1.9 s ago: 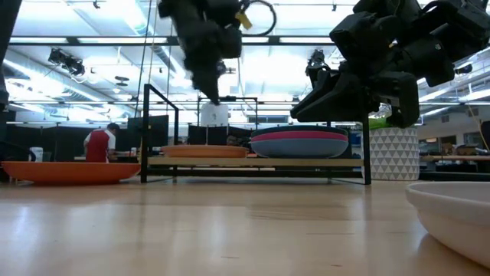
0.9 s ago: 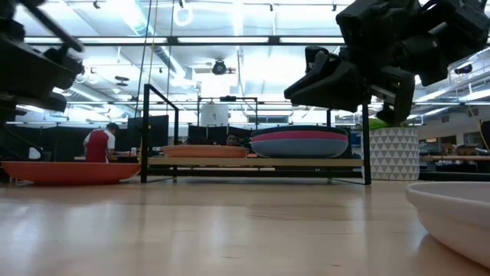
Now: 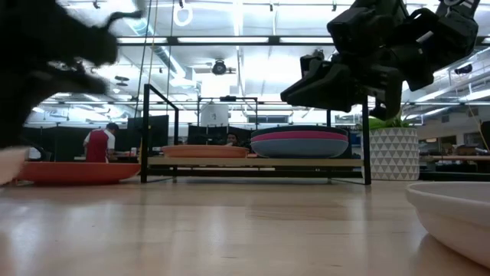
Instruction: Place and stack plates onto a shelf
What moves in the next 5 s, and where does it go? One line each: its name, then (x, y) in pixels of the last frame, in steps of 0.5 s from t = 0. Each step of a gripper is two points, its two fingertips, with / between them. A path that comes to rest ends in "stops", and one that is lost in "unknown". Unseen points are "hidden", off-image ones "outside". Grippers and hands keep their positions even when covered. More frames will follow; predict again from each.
peach plate: (0, 166) (128, 95) (173, 108) (208, 121) (208, 131) (207, 140) stops
red-orange plate: (71, 172) (71, 172) (71, 172) (71, 172) (71, 172) (71, 172) (71, 172) (71, 172) (71, 172) (68, 172) (86, 146)
robot's left gripper: outside (167, 105)/(167, 105) (210, 105)/(210, 105) (199, 112)/(199, 112) (197, 125)/(197, 125) (207, 121)/(208, 120) (203, 108)/(201, 106) (113, 123)/(108, 121) (79, 130)/(78, 129) (62, 167)/(54, 174) (29, 154)/(28, 154)
robot's right gripper: (286, 100)/(281, 97) (293, 108)/(288, 106) (306, 111)/(300, 111) (314, 116)/(308, 114) (314, 113)/(308, 112) (313, 113)/(307, 112) (313, 114)/(307, 112) (314, 113)/(307, 112) (305, 107)/(299, 104) (301, 100)/(295, 97) (301, 100)/(295, 98)

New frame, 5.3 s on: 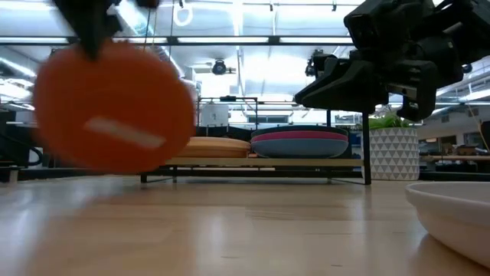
red-orange plate: (114, 108) (202, 77) (258, 91) (288, 99) (297, 129) (298, 131) (298, 133) stops
robot's left gripper: (94, 62)/(93, 60) (190, 61)/(190, 61) (241, 89)/(241, 89) (271, 102)/(271, 102) (276, 103)/(274, 108) (250, 129)/(246, 131) (237, 74)/(233, 75) (232, 61)/(228, 62) (224, 70)/(219, 69) (215, 72)/(205, 70) (204, 71)/(196, 71)
robot's right gripper: (302, 102)/(296, 100) (302, 103)/(296, 101) (305, 103)/(299, 102) (325, 91)/(318, 90) (332, 92)/(324, 90) (320, 110)/(317, 107) (313, 127)/(314, 123) (299, 127)/(300, 123) (320, 105)/(320, 102) (390, 121)/(384, 125) (471, 134)/(438, 150)

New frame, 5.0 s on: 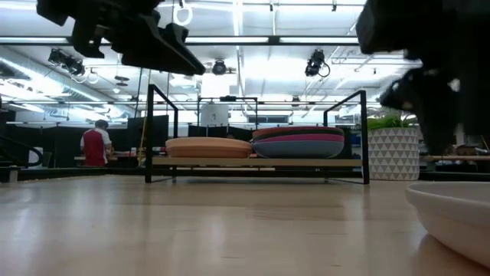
beige plate: (487, 222) (487, 222) (440, 181) (379, 83) (334, 64) (302, 70) (270, 76) (242, 85) (227, 105) (210, 125) (209, 138)
robot's left gripper: (204, 71)/(196, 71) (203, 61)/(195, 64) (199, 86)/(185, 93) (251, 75)/(235, 108) (261, 50)/(246, 95) (249, 66)/(241, 84) (247, 77)/(244, 86) (224, 95)/(223, 100) (223, 95)/(223, 100) (209, 116)/(209, 122) (227, 107)/(225, 114)
robot's right gripper: (471, 134)/(438, 150) outside (410, 162)/(409, 162) (348, 116)/(348, 117) (318, 108)/(318, 108) (305, 107)/(306, 108) (317, 52)/(317, 59) (325, 28)/(325, 35) (325, 36)/(324, 43) (327, 34)/(326, 40) (334, 36)/(333, 43)

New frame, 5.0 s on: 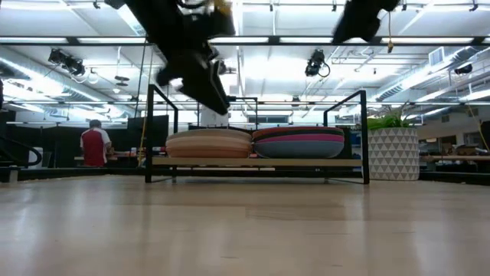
pale green plate: hidden hidden hidden hidden (488, 134) (468, 75) (449, 65) (422, 70) (382, 71) (315, 57) (232, 95)
robot's left gripper: (227, 107)/(225, 114) (238, 105)/(227, 104) (229, 113)/(217, 113) (228, 113)/(215, 114) (248, 109)/(228, 119) (294, 71)/(281, 96) (323, 60)/(314, 91) (329, 58)/(319, 91) (318, 88)/(314, 98) (288, 63)/(285, 70) (223, 107)/(223, 112)
robot's right gripper: (334, 36)/(333, 43) outside outside outside outside (421, 117)/(421, 117) (399, 125)/(398, 126) (373, 127)/(373, 128) (358, 113)/(356, 118) (355, 37)/(354, 45) (361, 48)/(359, 55)

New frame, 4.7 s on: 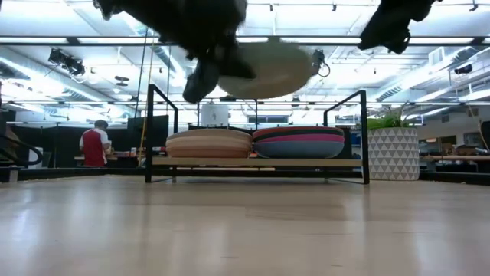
pale green plate: (264, 71) (211, 112) (210, 123) (208, 135) (208, 139) stops
robot's left gripper: (256, 68)/(255, 74) (217, 109)/(217, 114) (226, 116)/(225, 126) (222, 107)/(223, 114) (222, 102)/(222, 112) (214, 49)/(211, 48) (165, 28)/(161, 24) (139, 39)/(134, 35) (132, 59)/(128, 55) (128, 69)/(122, 65) (122, 79)/(115, 74)
robot's right gripper: (361, 39)/(360, 47) (359, 50)/(358, 58) (359, 48)/(357, 56) (361, 46)/(358, 54) (360, 46)/(357, 54) (368, 51)/(365, 56) (376, 57)/(374, 60) (384, 70)/(383, 72) (388, 77)/(387, 78) (388, 76)/(386, 77) (394, 89)/(392, 90)

